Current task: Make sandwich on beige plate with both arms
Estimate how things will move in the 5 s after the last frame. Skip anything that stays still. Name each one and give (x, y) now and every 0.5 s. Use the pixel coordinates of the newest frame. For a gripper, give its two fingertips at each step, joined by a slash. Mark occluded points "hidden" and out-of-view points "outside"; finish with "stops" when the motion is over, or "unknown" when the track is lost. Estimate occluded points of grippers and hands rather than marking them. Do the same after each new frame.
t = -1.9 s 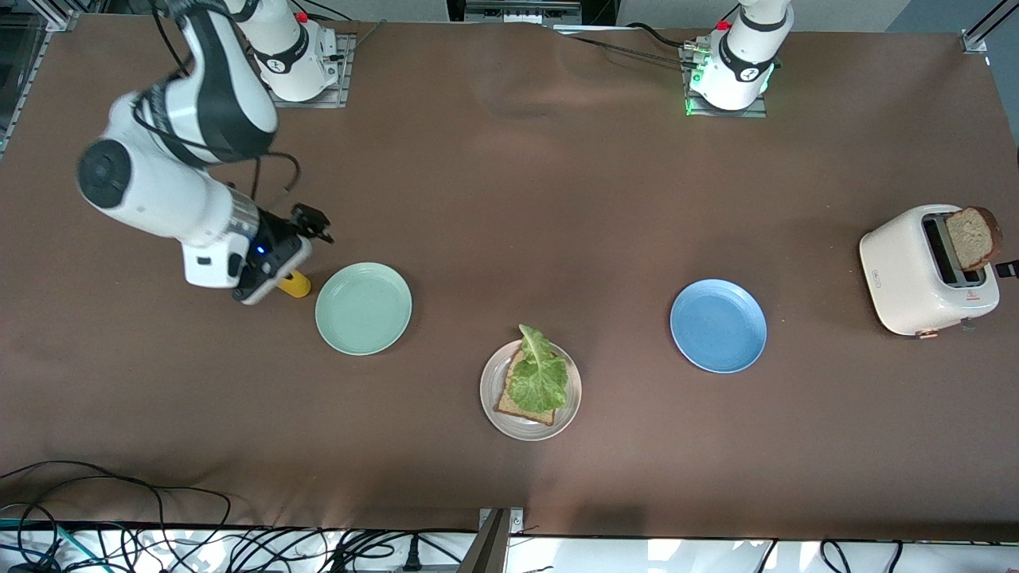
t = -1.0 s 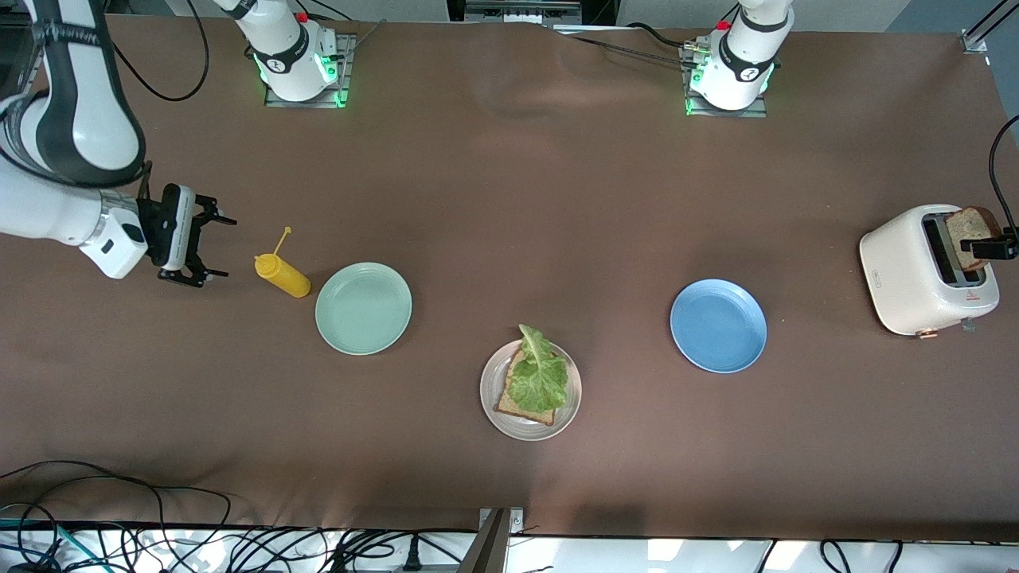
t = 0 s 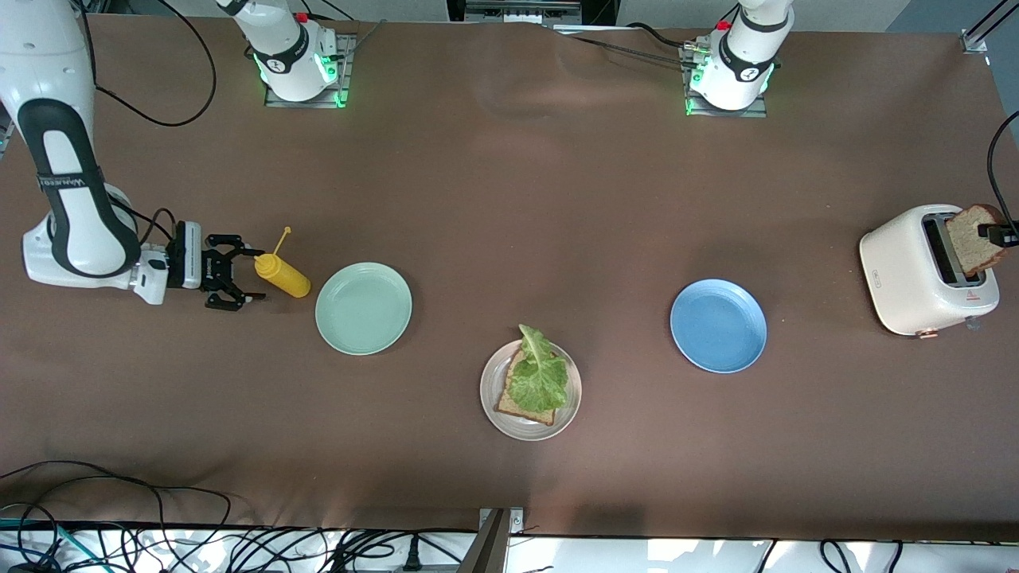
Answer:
yellow mustard bottle: (282, 275) (282, 273) (283, 269) (280, 274) (297, 284) (358, 292) (413, 309) (422, 334) (408, 358) (417, 366) (445, 361)
robot's left gripper: (981, 230)/(987, 229) (996, 222)/(1001, 221) (1014, 221)/(1017, 220) (1010, 214)/(1016, 214) (1006, 206)/(1012, 206) (1000, 198)/(1006, 198) (975, 206)/(981, 207) stops
robot's right gripper: (262, 294)/(261, 255) (288, 295)/(287, 257) (302, 294)/(301, 261) (302, 295)/(302, 277) (301, 304)/(301, 287) (348, 309)/(350, 290) (373, 327)/(377, 308) (391, 353)/(394, 335) (381, 369)/(383, 352) (358, 403)/(359, 386) (405, 386)/(404, 371)

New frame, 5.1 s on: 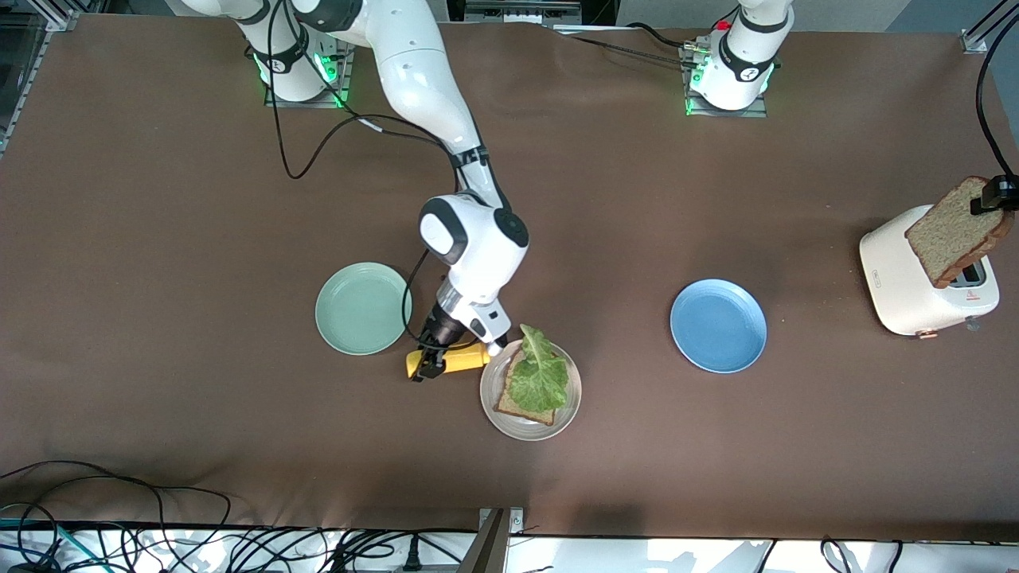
yellow mustard bottle: (449, 360) (451, 359) (449, 360) (434, 366) (419, 351) (376, 315) (292, 297) (282, 288) (285, 287) (289, 283) (280, 282)
toasted bread slice: (957, 231) (957, 231) (956, 232) (916, 240) (819, 259) (733, 297) (610, 343) (569, 359) (536, 375) (531, 385) (527, 384)
robot's left gripper: (973, 207)/(979, 208) (973, 207)/(979, 208) (972, 208)/(978, 208) (937, 214)/(942, 214) (827, 235)/(832, 234) (733, 276)/(737, 274) (606, 325)/(609, 322) (568, 344)/(571, 341) (535, 356)/(538, 354) (531, 373)/(533, 370) (524, 367)/(527, 365)
robot's right gripper: (413, 381)/(413, 366) (418, 377)/(418, 363) (415, 378)/(415, 364) (398, 384)/(401, 369) (367, 368)/(373, 351) (335, 329)/(340, 311) (283, 317)/(283, 298) (295, 312)/(291, 296) (297, 311)/(294, 296) stops

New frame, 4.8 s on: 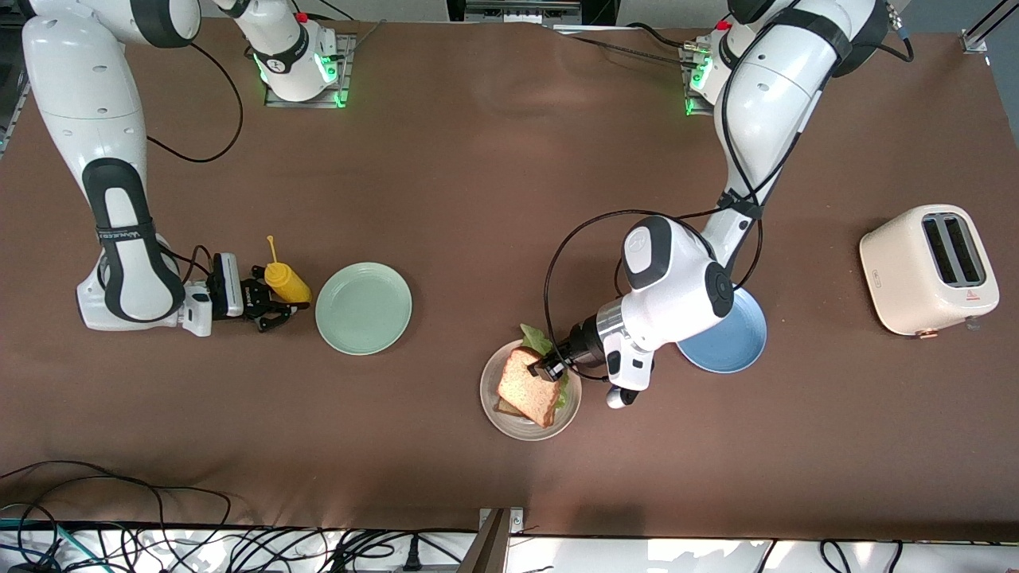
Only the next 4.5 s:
robot's left gripper: (528, 370)/(530, 368) (524, 366)/(526, 364) (523, 368)/(529, 362) (518, 375)/(541, 352) (519, 359)/(550, 339) (526, 343)/(562, 327) (551, 323)/(591, 309) (631, 290)/(681, 277) (768, 272)/(827, 257) (829, 270)/(889, 260)
robot's right gripper: (306, 304)/(303, 289) (292, 305)/(289, 290) (291, 311)/(286, 284) (267, 321)/(259, 284) (206, 330)/(203, 285) (153, 318)/(169, 269) (123, 296)/(160, 257) (121, 256)/(175, 234) (132, 213)/(190, 204) (125, 202)/(187, 195)

